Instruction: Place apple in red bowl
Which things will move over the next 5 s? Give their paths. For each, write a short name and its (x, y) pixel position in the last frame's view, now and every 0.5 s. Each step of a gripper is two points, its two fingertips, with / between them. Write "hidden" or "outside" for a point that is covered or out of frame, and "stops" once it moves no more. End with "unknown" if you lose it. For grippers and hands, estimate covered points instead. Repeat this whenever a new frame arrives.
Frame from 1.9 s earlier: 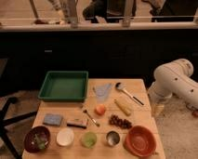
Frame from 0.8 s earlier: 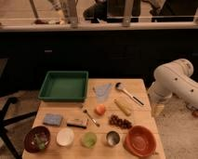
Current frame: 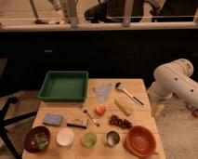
robot's right gripper: (153, 116)/(147, 94) (149, 116)/(145, 93) (136, 114)/(134, 92) (122, 114)/(119, 92) (117, 114)/(113, 93) (116, 114)/(113, 93) (115, 113)/(111, 93) (113, 113)/(105, 95) (111, 114)/(103, 97) (109, 115)/(102, 97) (106, 115)/(100, 98)

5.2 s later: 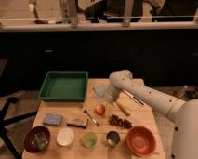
red apple: (100, 110) (100, 110) (100, 110) (101, 109) (101, 108) (104, 103) (111, 100) (122, 106) (127, 109) (131, 112) (134, 115)
robot's right gripper: (106, 115)/(100, 99) (105, 116)/(99, 100) (104, 117)/(98, 102) (102, 113)/(100, 107) (102, 108)/(102, 107) (104, 104)/(104, 103) (112, 101)/(111, 100) (123, 106)/(123, 105) (132, 113)/(131, 112) (134, 114)/(134, 113) (134, 115)/(134, 113)

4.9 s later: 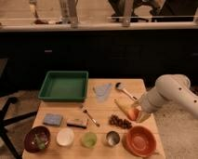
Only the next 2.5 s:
red apple: (134, 114) (135, 119) (137, 126) (140, 131) (142, 134) (142, 134)
robot's right gripper: (134, 114)/(134, 113) (136, 119)/(136, 118) (138, 127)/(137, 125) (142, 132)/(141, 131) (143, 135)/(143, 134) (144, 140)/(141, 130)

